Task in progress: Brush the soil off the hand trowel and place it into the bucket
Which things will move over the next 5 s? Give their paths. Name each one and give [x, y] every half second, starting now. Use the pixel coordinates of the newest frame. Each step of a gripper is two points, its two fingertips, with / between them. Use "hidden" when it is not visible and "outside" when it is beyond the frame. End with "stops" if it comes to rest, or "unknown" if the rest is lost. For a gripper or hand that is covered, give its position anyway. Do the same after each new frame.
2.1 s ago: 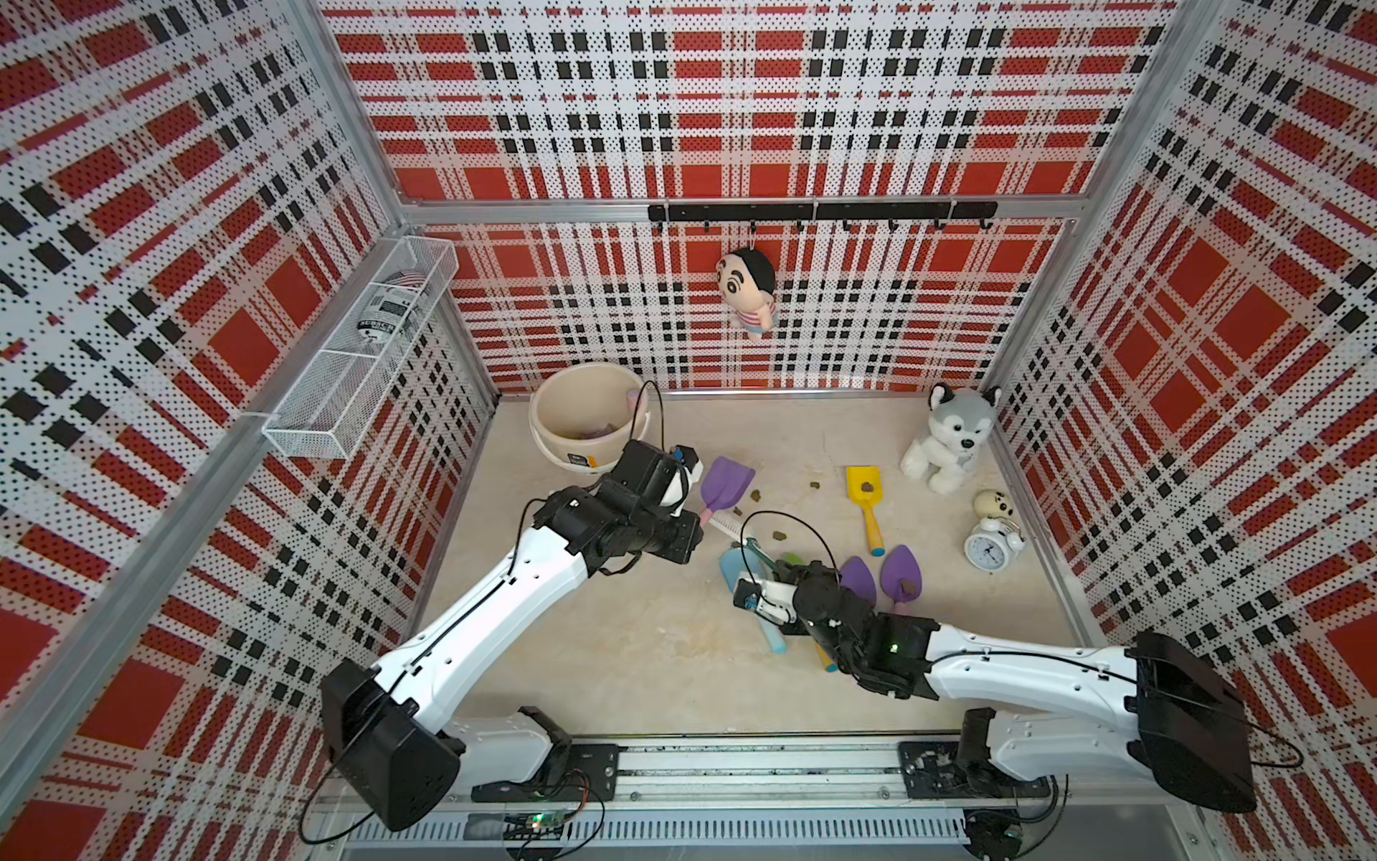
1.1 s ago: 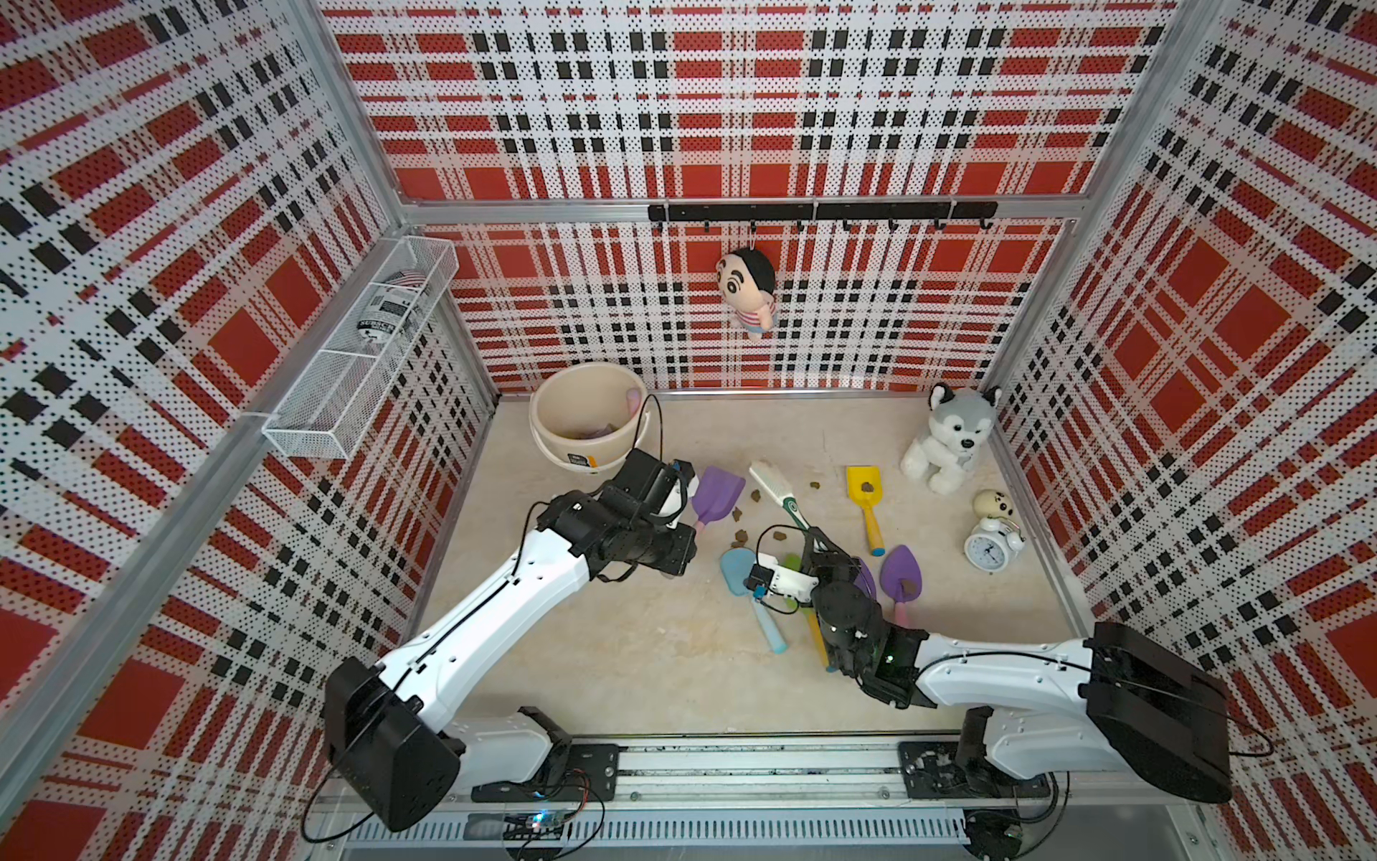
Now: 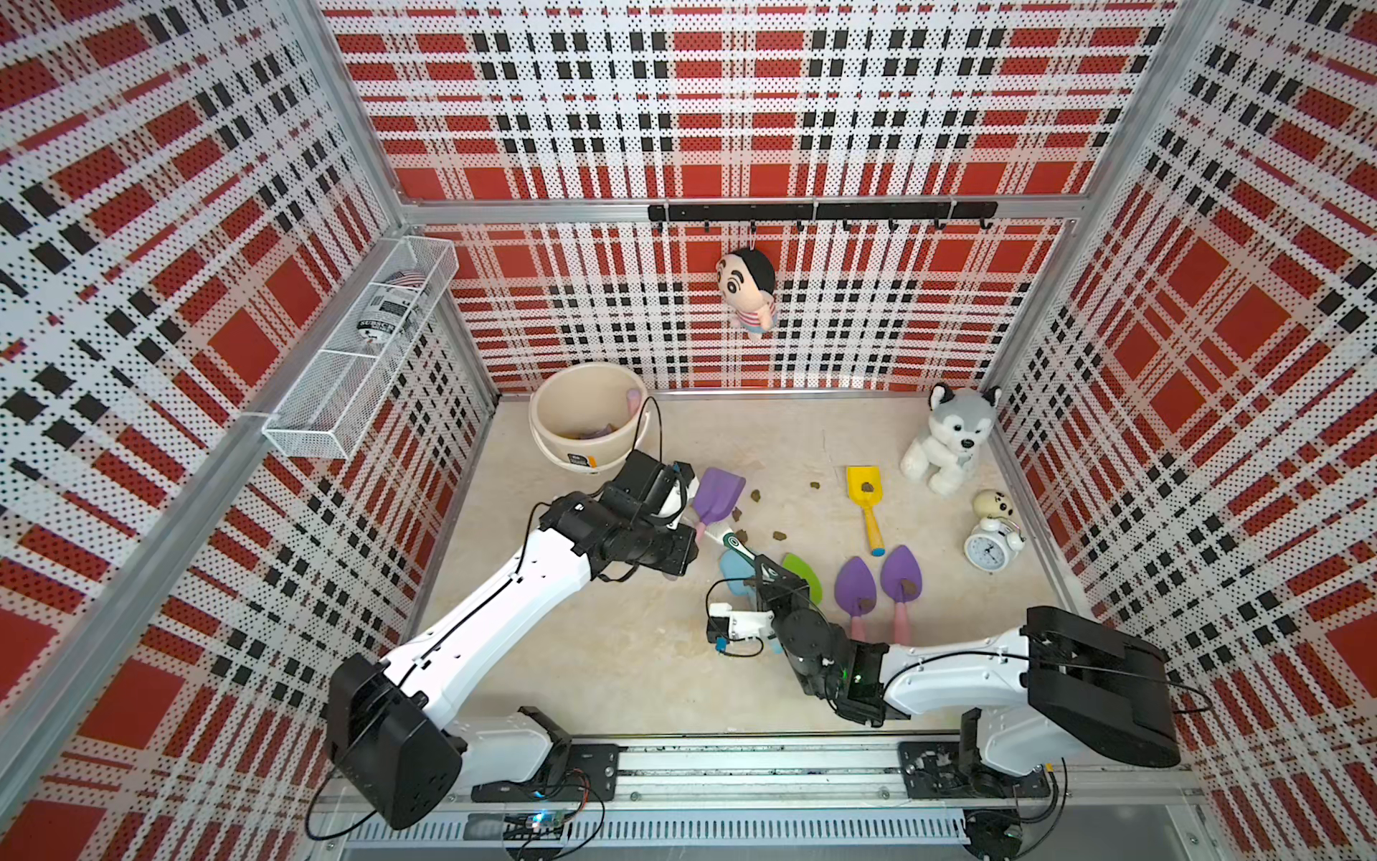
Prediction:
purple square shovel with pink handle: [712, 504] [712, 499] [669, 447] [614, 378] [610, 376] [617, 396] [616, 412] stops
white brush with green handle: [742, 551] [772, 534] [801, 489] [809, 487] [809, 496] [807, 498] [804, 495] [811, 487] [823, 482] [830, 491] [835, 491]
robot's left gripper: [682, 551]/[696, 554] [684, 548]/[697, 552] [665, 513]/[679, 512] [641, 400]/[646, 388] [643, 385]/[639, 373] [631, 395]/[625, 380] [623, 395]/[613, 371] [661, 395]/[673, 375] [738, 568]/[764, 556] [771, 615]/[801, 604] [758, 620]/[789, 614]
robot's right gripper: [760, 562]/[760, 557] [783, 543]/[784, 538] [814, 523]/[820, 518] [816, 530]/[823, 527] [818, 539]/[825, 535] [819, 543]/[825, 539] [813, 539]/[820, 535] [826, 514]/[833, 513] [829, 509]/[834, 510] [837, 519]/[843, 520] [841, 521]/[847, 521]

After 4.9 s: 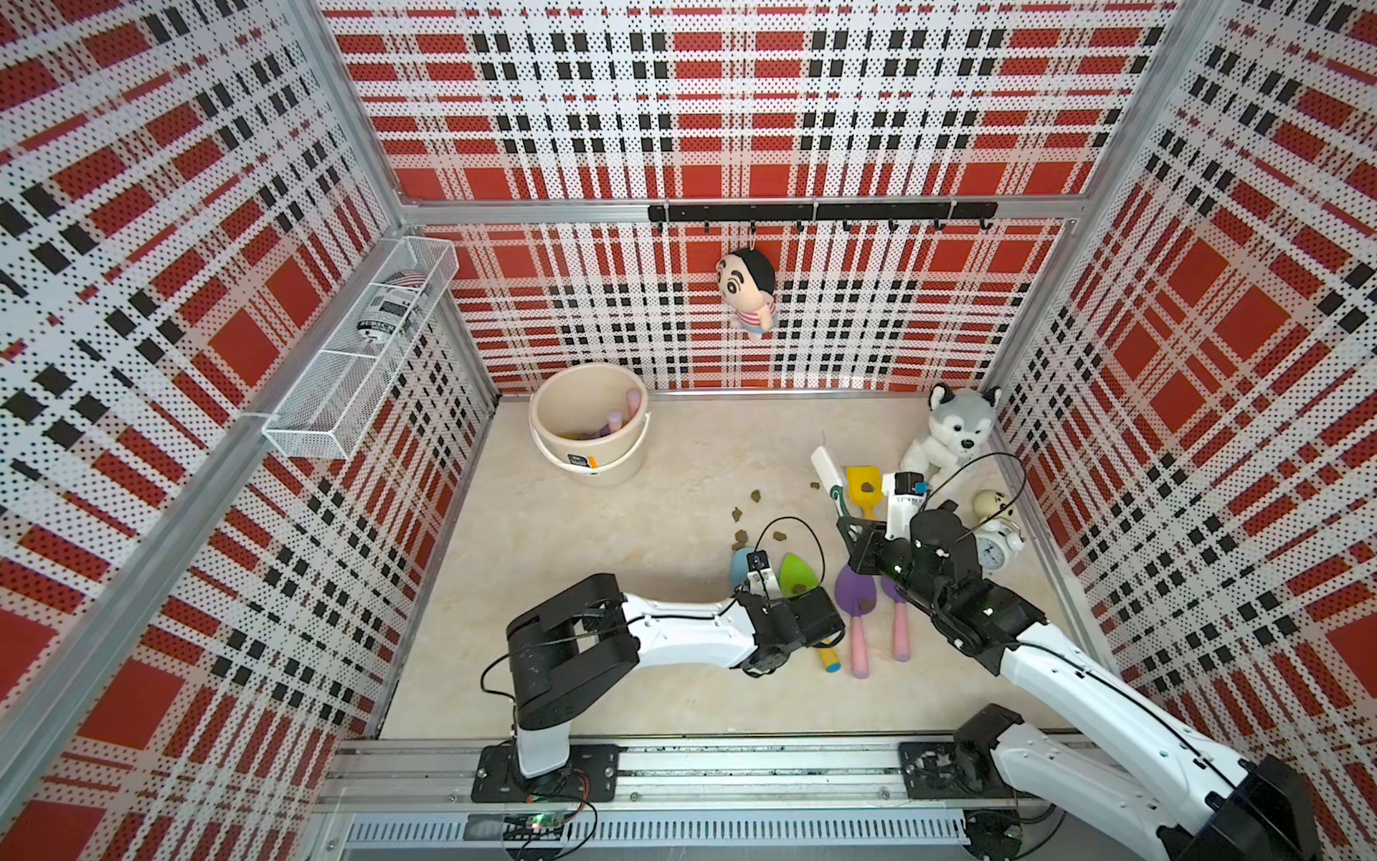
light blue trowel: [751, 594] [751, 594] [749, 594] [749, 592] [747, 585] [722, 552] stops
white brush with green handle: [835, 491] [835, 493] [833, 495] [833, 495] [831, 497] [803, 507] [763, 546] [755, 548] [756, 546] [754, 556] [757, 542]
robot's left gripper: [761, 621]/[793, 614] [750, 595]/[784, 592] [718, 603]/[753, 604] [728, 633]/[755, 640] [734, 634]/[748, 637] [704, 588]/[719, 590] [686, 590]/[701, 594] stops
robot's right gripper: [842, 521]/[847, 521] [841, 522]/[846, 523] [839, 524]/[845, 525] [840, 524]/[845, 525] [840, 524]/[845, 525] [818, 532]/[823, 532] [778, 564]/[782, 563] [768, 568]/[771, 567] [780, 549]/[784, 549] [766, 571]/[769, 571] [779, 562]/[782, 562]

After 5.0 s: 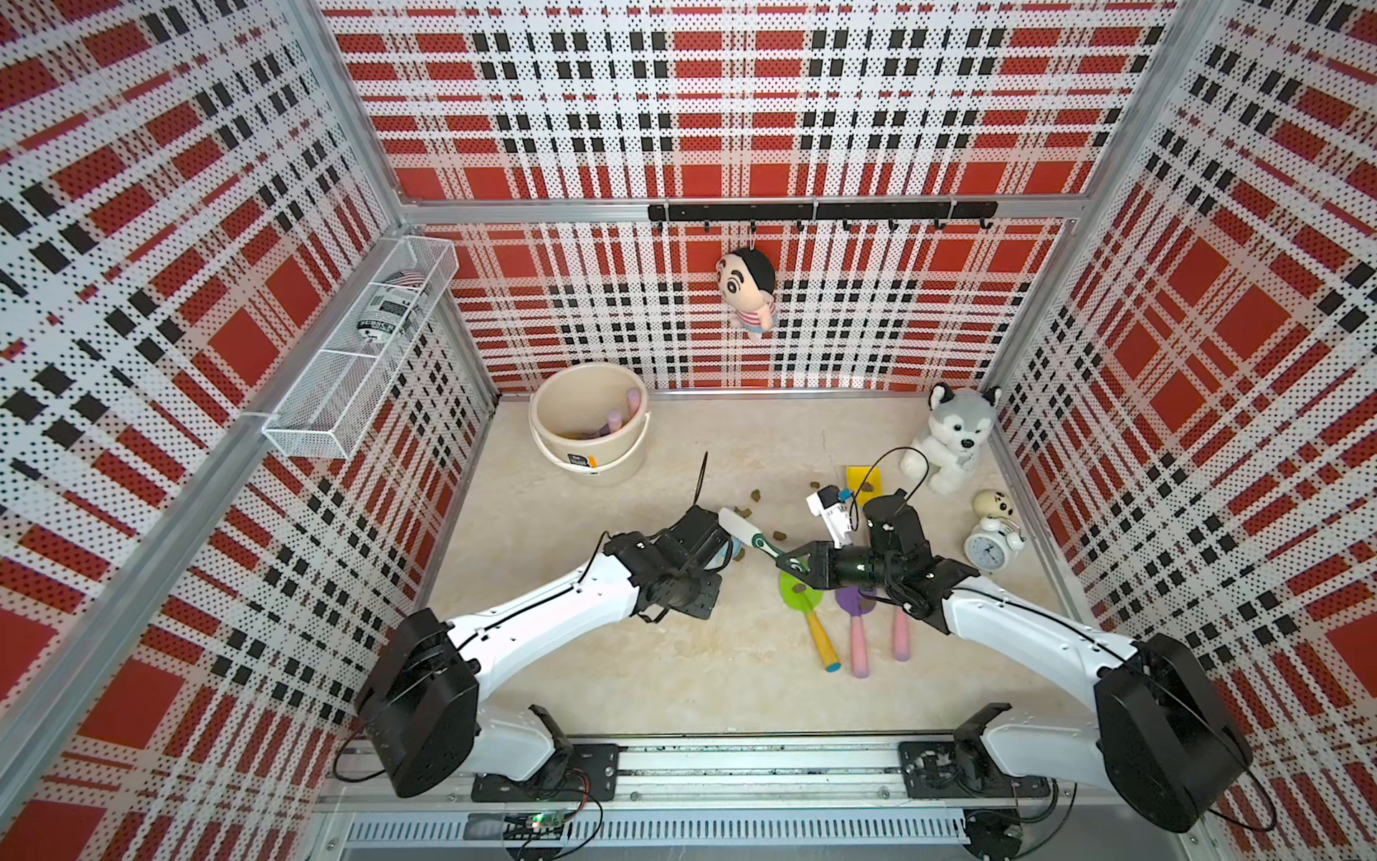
light blue trowel: [712, 549] [714, 540] [713, 532] [710, 524] [708, 519] [705, 521] [702, 523] [701, 523] [699, 525] [699, 512] [688, 478]
white brush with green handle: [757, 542] [753, 550] [752, 553] [754, 553] [749, 558] [757, 538] [768, 515] [774, 521] [740, 555] [762, 530] [820, 469]
robot's left gripper: [691, 591]/[705, 595] [693, 585]/[708, 590] [697, 584]/[711, 588] [684, 558]/[698, 561] [682, 567]/[695, 570] [678, 572]/[692, 576] [676, 574]/[690, 578] [674, 577]/[687, 580] [675, 578]/[688, 581] [676, 575]/[689, 578] [669, 538]/[683, 540]
robot's right gripper: [779, 562]/[782, 562] [773, 565]/[776, 565] [784, 552]/[787, 553] [833, 526]/[838, 525] [765, 581]/[769, 574] [764, 582]/[766, 575] [785, 551]/[787, 546] [793, 558]/[795, 553] [756, 570]/[756, 565] [779, 541]/[782, 535] [821, 508]/[828, 506]

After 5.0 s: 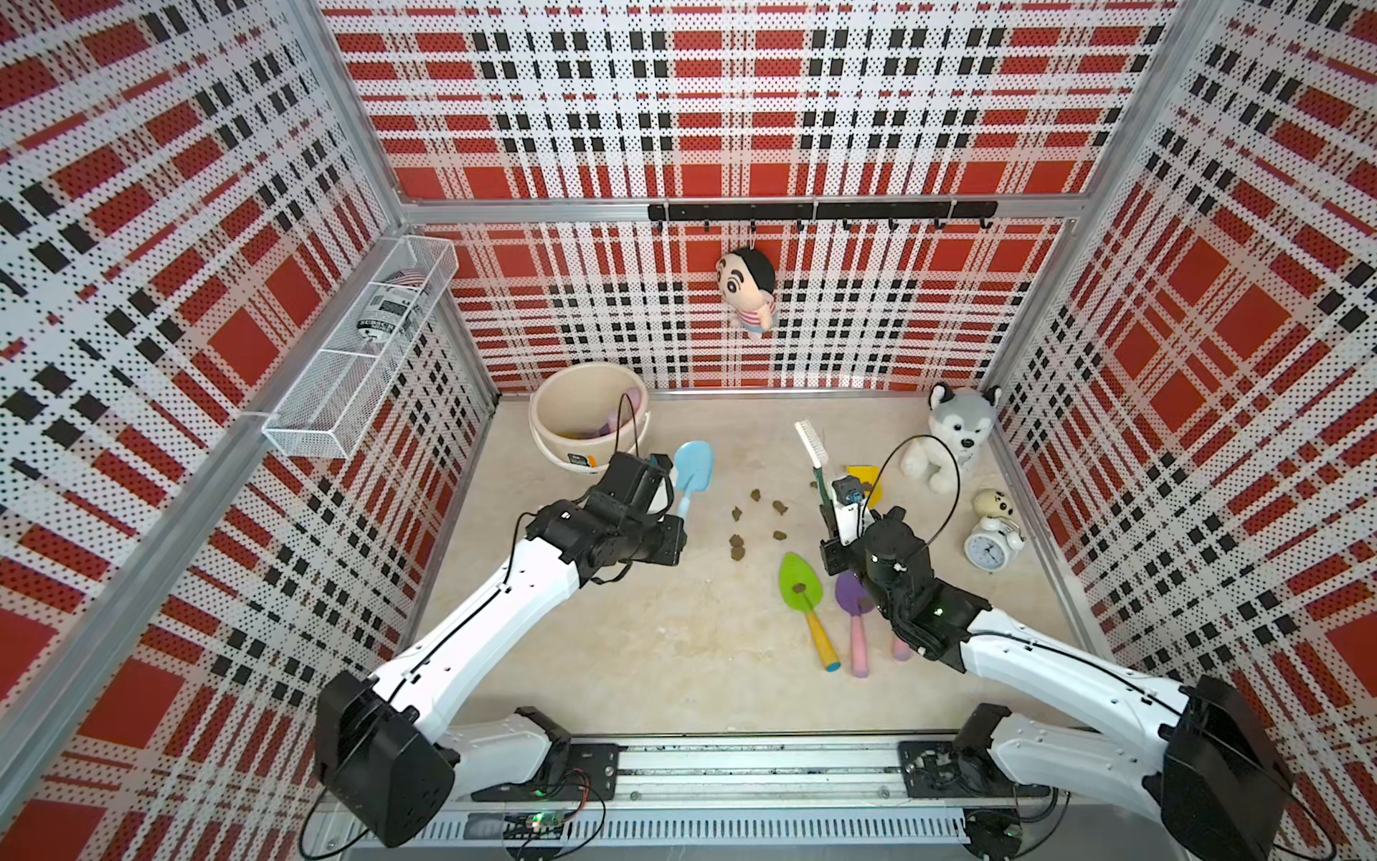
light blue trowel: [688, 478] [589, 351] [585, 366] [596, 383] [600, 394] hidden hidden [600, 428] stops
white brush with green handle: [820, 469] [803, 489] [805, 493] [809, 495] [811, 497] [811, 499] [816, 497] [850, 477] [863, 477] stops
robot's left gripper: [669, 538]/[683, 540] [627, 407]/[638, 397] [620, 387]/[621, 374] [626, 393]/[624, 379] [632, 397]/[628, 381] [622, 397]/[615, 361] [642, 383]/[656, 349] [753, 530]/[787, 516] [829, 614]/[852, 608] [812, 641]/[845, 635] [806, 644]/[834, 642]
robot's right gripper: [821, 508]/[828, 506] [809, 522]/[815, 520] [813, 527]/[819, 526] [817, 530]/[824, 528] [819, 531]/[825, 530] [821, 532]/[827, 531] [823, 528]/[829, 527] [853, 507]/[859, 508] [868, 508]/[874, 509] stops

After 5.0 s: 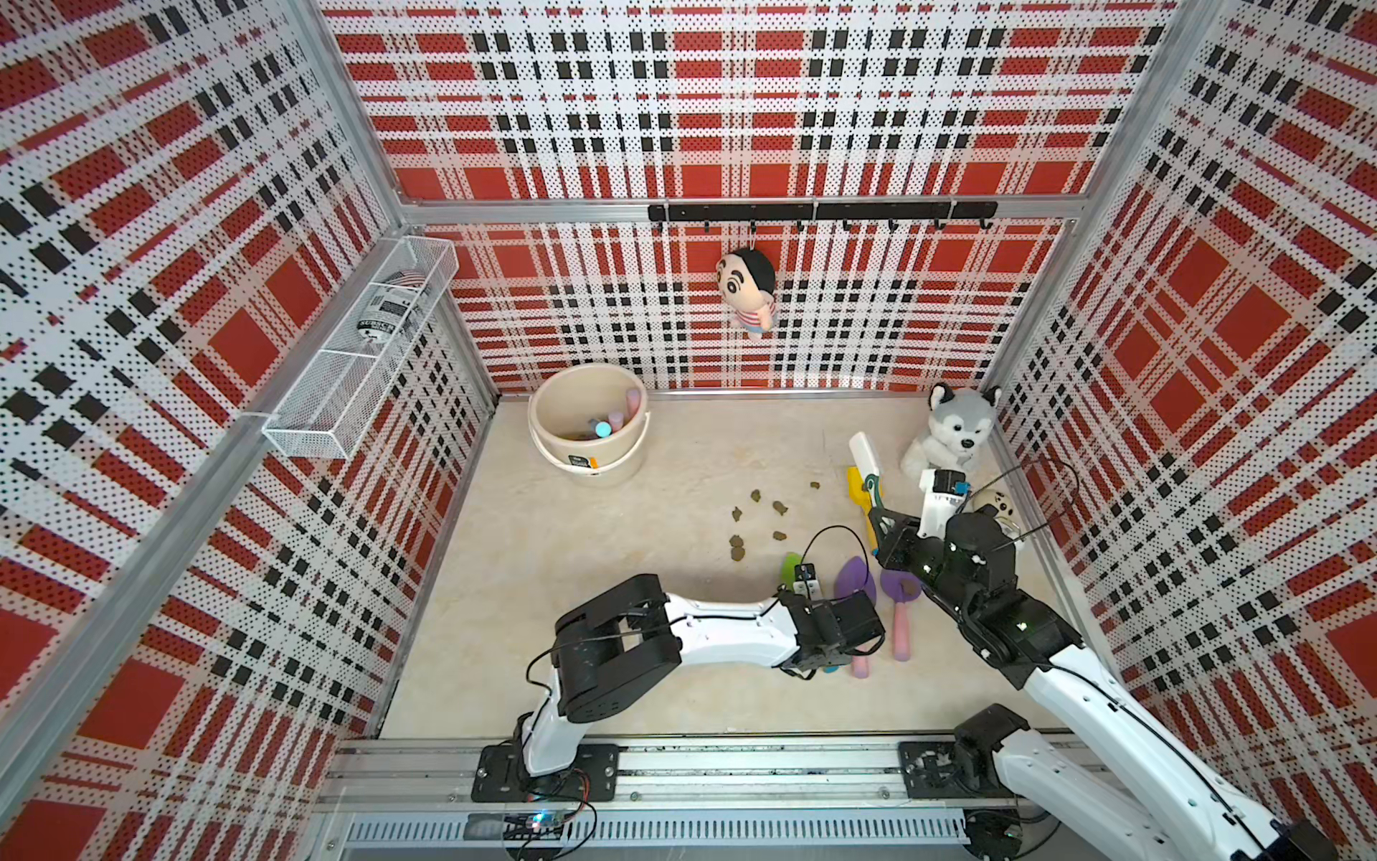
green trowel with yellow handle: [809, 605] [795, 589] [778, 570] [726, 523] [693, 507] [709, 529] [713, 538] [716, 546] [716, 545] [709, 513] [700, 530]
white brush with green handle: [871, 480] [870, 481] [868, 482] [836, 484] [774, 513] [749, 536] [747, 539] [747, 550] [778, 531] [785, 527] [748, 561]
robot's left gripper: [806, 644]/[833, 643] [804, 645]/[818, 644] [782, 626]/[796, 625] [713, 562]/[726, 562] [677, 547]/[691, 548] [693, 568]/[706, 571] [690, 575]/[703, 579] [694, 581]/[708, 585] [695, 580]/[709, 584] [688, 553]/[702, 555] [683, 565]/[697, 568]
robot's right gripper: [874, 511]/[880, 512] [874, 511]/[880, 512] [873, 512]/[879, 513] [851, 518]/[857, 518] [793, 547]/[796, 545] [767, 562]/[770, 561] [792, 547]/[796, 546] [770, 569]/[773, 568] [796, 557]/[799, 557] [811, 550]/[817, 547] [769, 591]/[772, 584]

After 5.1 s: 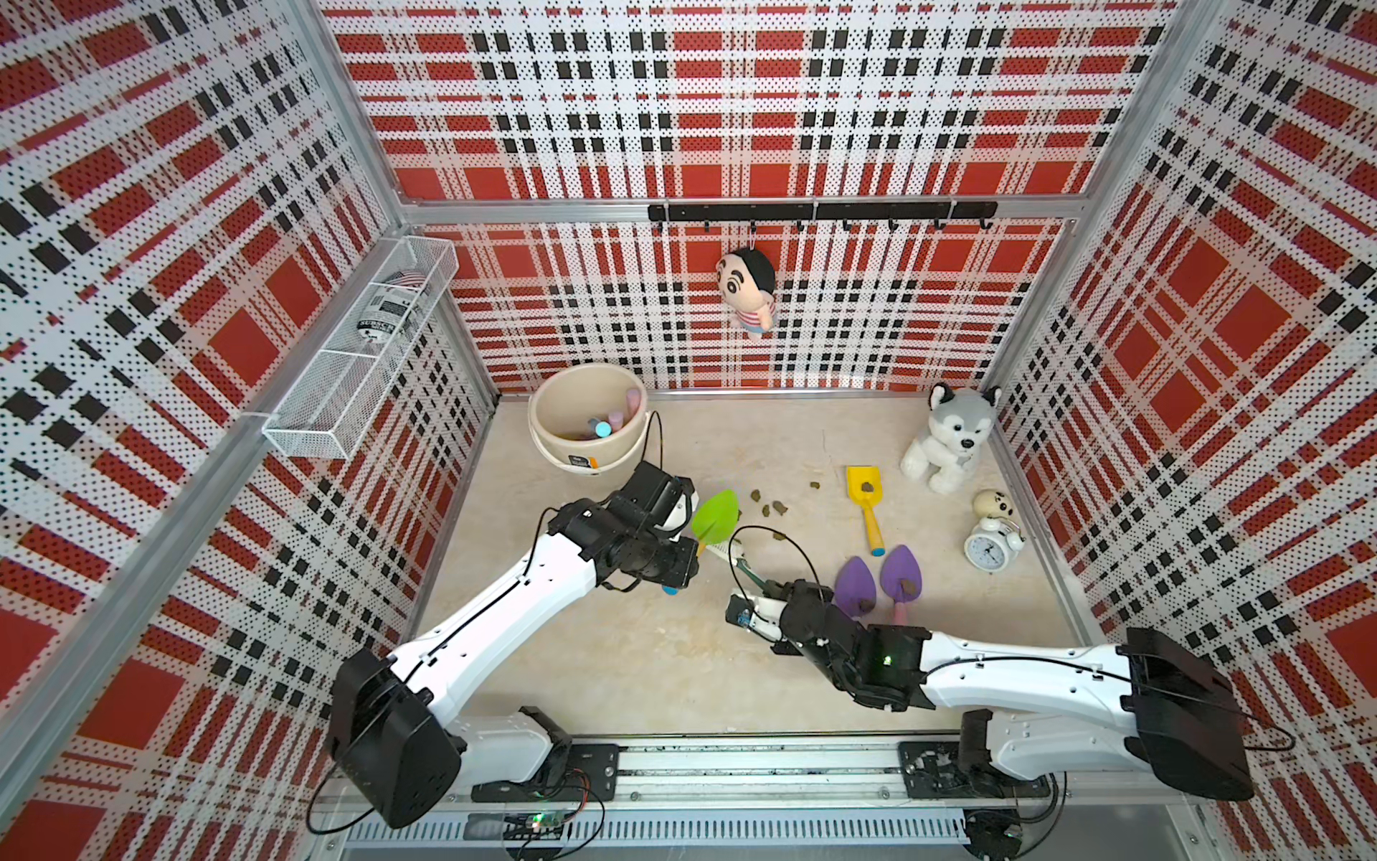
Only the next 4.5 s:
green trowel with yellow handle: [699, 534] [699, 527] [699, 532] [699, 530] [699, 527] [699, 524] [697, 518] [683, 506] [617, 420] [606, 368]
white brush with green handle: [742, 566] [757, 551] [766, 545] [758, 542] [761, 515] [761, 497] [747, 515] [774, 503] [782, 504] [787, 505]
robot's left gripper: [683, 567]/[696, 570] [682, 568]/[695, 571] [680, 572]/[693, 576] [679, 573]/[693, 576] [680, 574]/[694, 577] [679, 566]/[693, 569] [679, 558]/[693, 562] [671, 555]/[684, 557] [625, 448]/[634, 439] [633, 378]/[631, 365]
robot's right gripper: [768, 589]/[771, 582] [779, 569]/[781, 563] [792, 573]/[794, 568] [763, 581]/[761, 577] [789, 550]/[790, 545] [782, 530]/[788, 524] [761, 558]/[765, 554] [794, 534]/[798, 532] stops

